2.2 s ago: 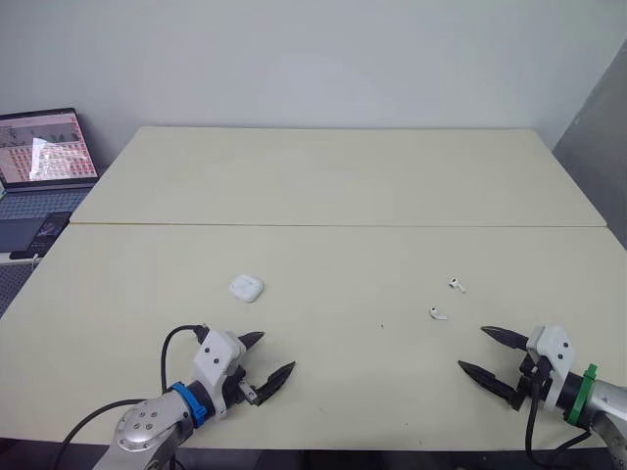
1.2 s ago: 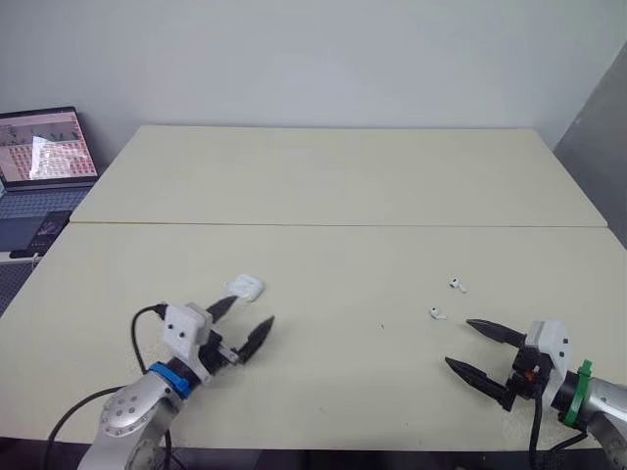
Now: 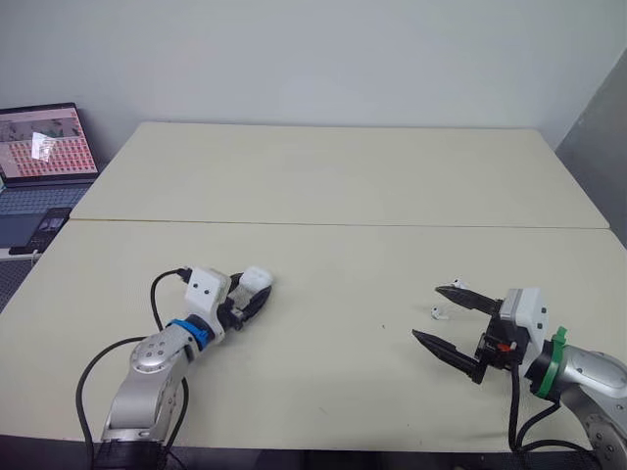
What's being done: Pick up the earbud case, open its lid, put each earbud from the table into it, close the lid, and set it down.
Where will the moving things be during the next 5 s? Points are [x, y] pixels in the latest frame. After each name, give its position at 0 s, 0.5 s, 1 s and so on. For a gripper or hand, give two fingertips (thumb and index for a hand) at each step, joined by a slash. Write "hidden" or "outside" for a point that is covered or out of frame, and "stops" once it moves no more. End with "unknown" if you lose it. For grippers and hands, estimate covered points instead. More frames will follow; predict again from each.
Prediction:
white earbud case: [256, 281] [320, 236] [362, 235] [360, 236] [360, 236] [360, 269] [360, 303] [357, 311] stops
left gripper: [245, 274]/[271, 286] [310, 224]/[335, 250] [353, 218]/[375, 253] [349, 224]/[370, 262] [339, 234]/[364, 278] [343, 261]/[360, 304] [347, 287]/[356, 330] [352, 294]/[358, 338] [351, 303]/[359, 330] [351, 305]/[360, 326] [351, 305]/[360, 324]
right gripper: [435, 289]/[411, 330] [420, 238]/[396, 258] [381, 234]/[365, 237] [369, 238]/[358, 239] [371, 238]/[361, 240] [370, 266]/[362, 275] [369, 293]/[363, 311] [366, 300]/[361, 320] [365, 301]/[360, 322] [366, 286]/[359, 319] [368, 267]/[359, 315]
human hand: outside outside outside [17, 222]/[29, 220] [54, 235]/[71, 233] [50, 215]/[70, 212] [46, 195]/[70, 191] [48, 187]/[73, 185] [58, 203]/[78, 194] [59, 206]/[76, 194] [57, 204]/[72, 192]

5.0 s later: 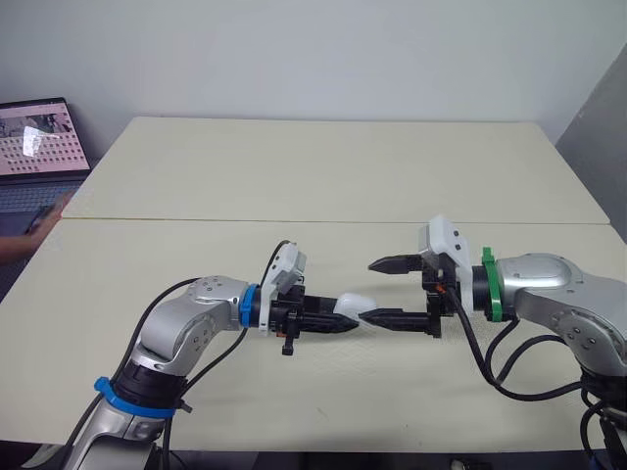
white earbud case: [356, 309] [355, 310] [354, 310] [350, 307] [345, 302] stops
white earbud: hidden hidden hidden hidden [437, 314] [437, 313] [443, 317] [466, 339] [485, 356] stops
left gripper: [351, 305]/[360, 324] [350, 306]/[358, 326] [348, 308]/[357, 328] [345, 307]/[354, 325] [340, 304]/[350, 319] stops
right gripper: [368, 267]/[359, 315] [372, 261]/[363, 308] [377, 255]/[367, 301] [401, 267]/[391, 311] [440, 290]/[429, 331] [438, 299]/[432, 322] [441, 311]/[439, 320] [464, 333]/[464, 344] [481, 349]/[483, 362] [482, 341]/[484, 363] [485, 337]/[487, 370]
human hand: [57, 204]/[72, 192] [37, 194]/[53, 189] [18, 185]/[34, 187] outside outside outside outside outside outside outside outside

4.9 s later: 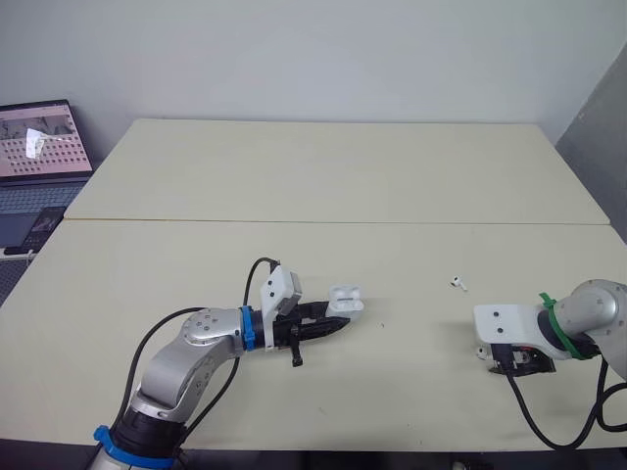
white earbud case: [345, 303] [344, 305] [344, 305] [351, 300] [360, 234] [373, 225] [370, 225] [369, 228] [364, 241] [360, 254] [355, 262]
white earbud: [484, 352] hidden hidden [445, 300] [415, 193] [391, 201] [376, 218] [374, 222] [366, 238] [358, 255] [352, 264]
left gripper: [340, 305]/[351, 319] [339, 306]/[350, 322] [339, 306]/[350, 322] [345, 302]/[358, 315] [355, 238]/[369, 246] [368, 230]/[383, 238] [365, 230]/[381, 240] [364, 233]/[380, 242] [360, 245]/[375, 255] [355, 258]/[370, 268] [351, 265]/[365, 275]
right gripper: [486, 337]/[488, 370] [483, 339]/[485, 371] [481, 347]/[482, 363] [442, 296]/[441, 308] [414, 187]/[404, 195] [390, 196]/[380, 202] [375, 213]/[365, 219] [382, 218]/[371, 225] [415, 238]/[397, 248] [448, 258]/[423, 272] [463, 273]/[442, 284]

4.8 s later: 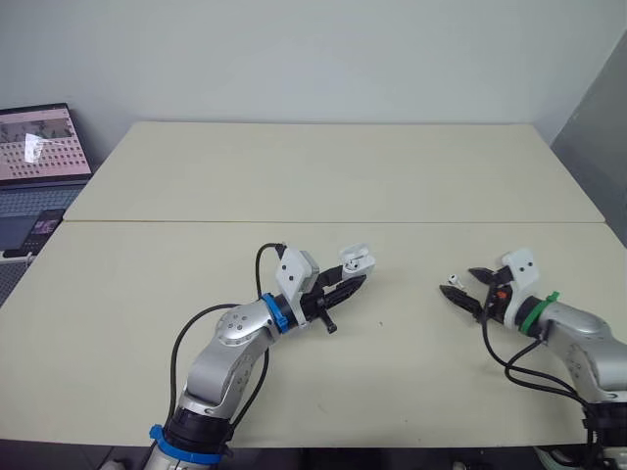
white earbud: [458, 285] [458, 281] [460, 351] [467, 360] [473, 370] [477, 376] [477, 376] hidden hidden hidden hidden
right gripper: [467, 270]/[439, 286] [457, 276]/[447, 282] [453, 343]/[453, 357] [463, 349]/[465, 371] [474, 355]/[477, 385] [478, 359]/[481, 391] [474, 362]/[476, 387] [473, 367]/[474, 384] [473, 369]/[473, 382] [476, 365]/[475, 386] [478, 362]/[477, 386]

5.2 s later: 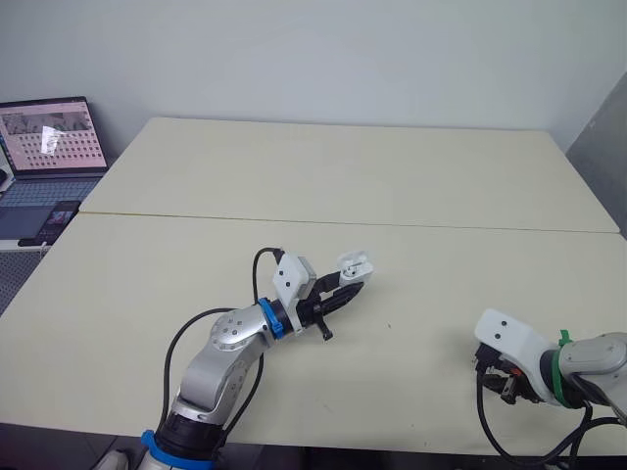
white earbud: hidden hidden hidden hidden [491, 368] hidden hidden hidden [490, 381] [488, 383] [482, 388]
right gripper: [477, 360]/[478, 380] [483, 357]/[483, 368] [490, 361]/[488, 383] [491, 360]/[489, 380] [492, 358]/[491, 377] [480, 376]/[473, 383] [478, 375]/[473, 382] [488, 375]/[484, 382] [503, 373]/[497, 379] [501, 375]/[497, 381] [490, 371]/[486, 377]

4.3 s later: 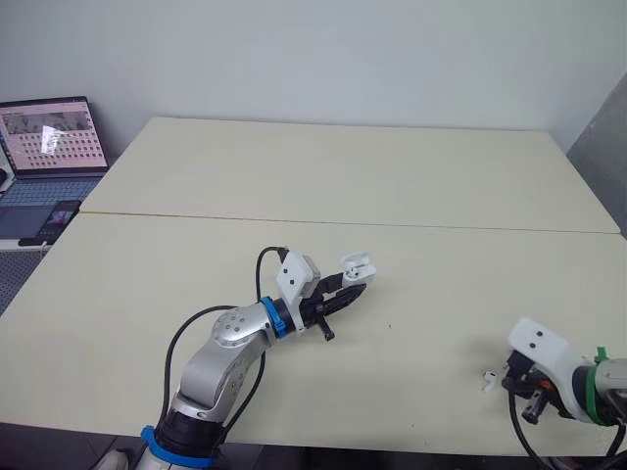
white earbud: [490, 381] [484, 386] [479, 391] [473, 396] [473, 396] [473, 394] [475, 394] [478, 396] [479, 397] [479, 397] hidden
right gripper: [506, 376]/[502, 383] [495, 372]/[490, 379] [484, 369]/[479, 375] [473, 365]/[467, 371] [474, 399]/[469, 407] [476, 401]/[471, 408] [479, 397]/[475, 404] [486, 393]/[482, 400] [485, 385]/[483, 403] [482, 376]/[481, 407] [479, 386]/[478, 409]

